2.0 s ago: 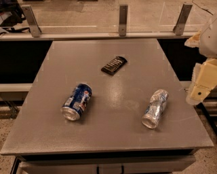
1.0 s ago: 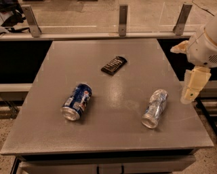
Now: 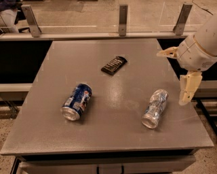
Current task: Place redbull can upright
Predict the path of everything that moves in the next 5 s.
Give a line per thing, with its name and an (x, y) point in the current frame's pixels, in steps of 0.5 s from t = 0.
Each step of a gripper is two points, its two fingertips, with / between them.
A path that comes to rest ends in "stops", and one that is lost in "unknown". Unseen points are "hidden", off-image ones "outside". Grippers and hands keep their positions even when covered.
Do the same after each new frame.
silver and blue Red Bull can: (155, 109) (155, 109) (155, 109) (155, 109) (155, 109) (155, 109) (155, 109) (156, 107) (160, 102) (163, 97) (166, 97)
robot gripper with yellow fingers: (157, 54)/(182, 104) (147, 65)/(183, 107) (137, 75)/(184, 109) (134, 82)/(185, 112) (131, 88)/(184, 114) (131, 89)/(182, 113) (132, 93)/(177, 112) (142, 98)/(168, 107) (147, 93)/(170, 101) (153, 88)/(173, 95) (156, 88)/(175, 93)

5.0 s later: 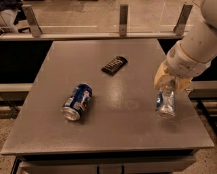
silver and blue Red Bull can: (166, 97) (167, 95) (166, 81) (164, 68) (161, 63) (158, 59) (157, 55) (155, 57) (154, 59) (154, 62) (153, 65)
robot gripper with yellow fingers: (156, 88)/(175, 93) (156, 86)/(175, 92) (155, 72)/(172, 76) (152, 58)/(166, 61) (150, 53)/(162, 56) (148, 48)/(158, 50) (148, 44)/(156, 43) (147, 46)/(155, 45) (146, 48)/(154, 46) (146, 55)/(154, 49) (146, 61)/(154, 52)

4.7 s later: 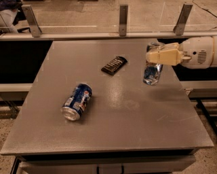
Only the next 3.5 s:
silver and blue Red Bull can: (154, 64) (153, 66) (152, 68) (150, 69) (148, 70) (147, 73) (146, 79) (145, 79)
robot gripper with yellow fingers: (146, 57)/(154, 50) (146, 63)/(154, 53) (145, 66)/(153, 55) (144, 68)/(151, 56) (142, 70)/(149, 58) (141, 73)/(148, 60) (139, 79)/(146, 66) (138, 81)/(145, 64)

